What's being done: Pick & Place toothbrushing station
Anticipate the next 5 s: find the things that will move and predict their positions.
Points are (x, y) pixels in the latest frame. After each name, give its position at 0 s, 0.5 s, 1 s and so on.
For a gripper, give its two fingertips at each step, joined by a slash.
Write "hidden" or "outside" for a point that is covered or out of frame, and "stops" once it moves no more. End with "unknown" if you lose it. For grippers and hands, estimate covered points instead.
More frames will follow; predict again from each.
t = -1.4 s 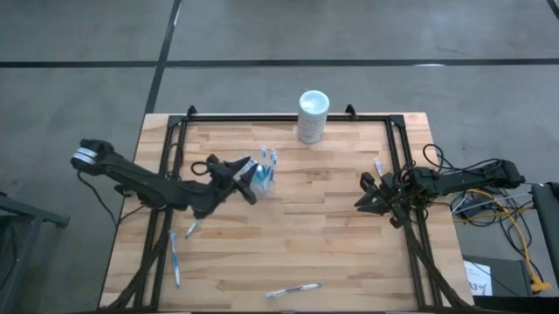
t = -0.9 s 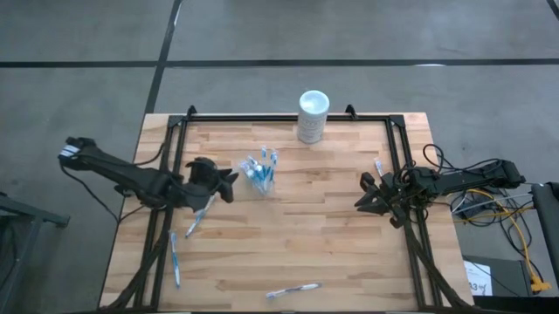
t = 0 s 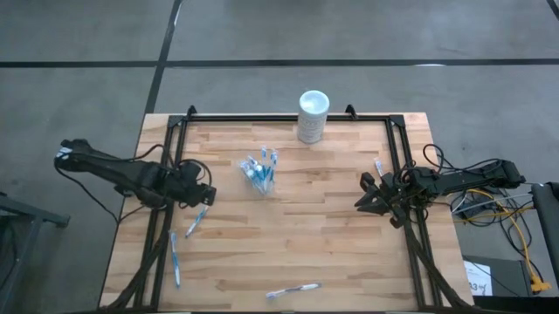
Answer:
wrapped blue toothbrush: (200, 216) (200, 216) (200, 216) (201, 217) (202, 218) (203, 219) (207, 215) (216, 200) (224, 177) (235, 165) (254, 167)
robot's left gripper: (203, 189)/(210, 191) (204, 188)/(212, 191) (206, 192)/(214, 194) (207, 195)/(214, 197) (209, 195)/(215, 196) (212, 196)/(214, 196) (218, 192)/(220, 192) (230, 170)/(232, 170) (233, 154)/(234, 154) (233, 156)/(234, 157) (249, 156)/(251, 157)

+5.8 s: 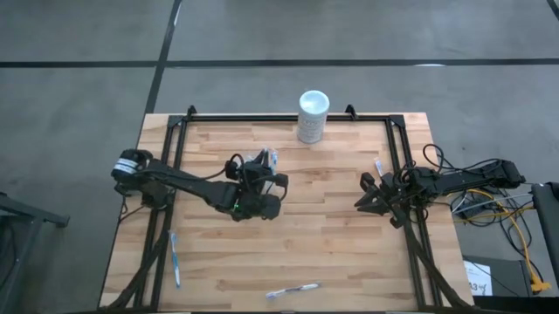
wrapped blue toothbrush: (269, 163) (271, 165) (271, 160) (271, 164) (269, 170) (263, 176) stops
robot's left gripper: (265, 150)/(267, 150) (269, 152)/(270, 152) (271, 146)/(273, 146) (276, 151)/(278, 151) (278, 160)/(280, 161) (273, 167)/(275, 167) (273, 169)/(274, 170) (269, 168)/(275, 170) (267, 168)/(275, 172) (259, 165)/(268, 169) (249, 160)/(258, 165)

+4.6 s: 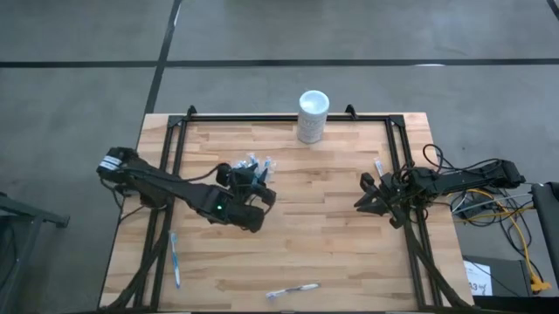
robot's left gripper: (257, 164)/(267, 168) (246, 157)/(254, 163) (229, 169)/(237, 173) (206, 190)/(215, 192) (188, 204)/(198, 206) (170, 224)/(181, 225) (169, 238)/(179, 237) (169, 238)/(179, 237) (171, 238)/(180, 238) (176, 239)/(178, 239) (182, 238)/(183, 238)

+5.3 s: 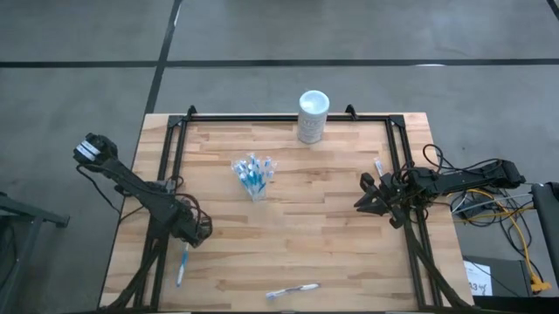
wrapped blue toothbrush: (184, 259) (191, 250) (197, 228) (214, 199) (229, 176) (241, 174) (249, 177) (252, 180) stops
robot's left gripper: (188, 234)/(189, 233) (196, 222)/(197, 222) (205, 205)/(206, 205) (218, 179)/(219, 180) (226, 166)/(226, 166) (238, 162)/(238, 162) (247, 167)/(248, 168) (254, 174)/(254, 174) (252, 178)/(252, 178) stops

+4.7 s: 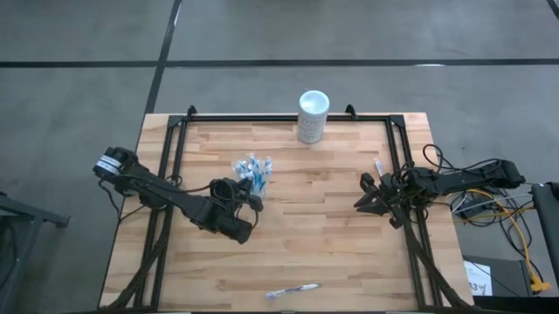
robot's left gripper: (251, 177)/(252, 178) (248, 177)/(256, 180) (246, 174)/(255, 177) (243, 170)/(251, 173) (248, 167)/(255, 174) (249, 158)/(257, 167) (242, 167)/(249, 176) (225, 152)/(233, 159) (225, 146)/(233, 151) (221, 140)/(230, 141) (219, 150)/(227, 147)

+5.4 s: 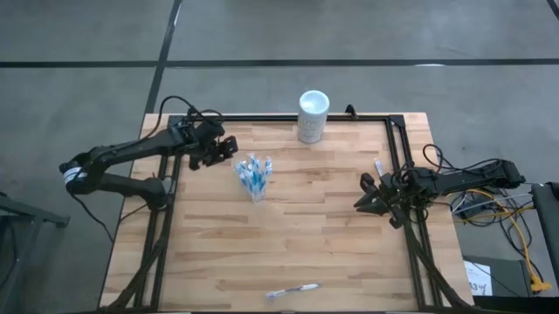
wrapped blue toothbrush: (261, 178) (261, 178) (262, 178) (262, 178) (263, 178) (265, 181) (272, 184) (277, 184) stops
wrapped blue toothbrush: (253, 182) (254, 182) (254, 182) (254, 181) (255, 181) (257, 181) (265, 182) (273, 183) stops
clear cup with toothbrushes: (255, 185) (255, 185) (256, 185) (256, 185) (256, 184) (259, 184) (265, 184) (272, 184) stops
robot's left gripper: (224, 159)/(232, 156) (224, 161)/(231, 157) (228, 176)/(233, 170) (232, 178)/(234, 171) (232, 171)/(234, 164) (241, 169)/(243, 161) (261, 166)/(264, 159) (277, 171)/(280, 164) (282, 171)/(287, 165) (264, 174)/(269, 168) (236, 178)/(243, 174)

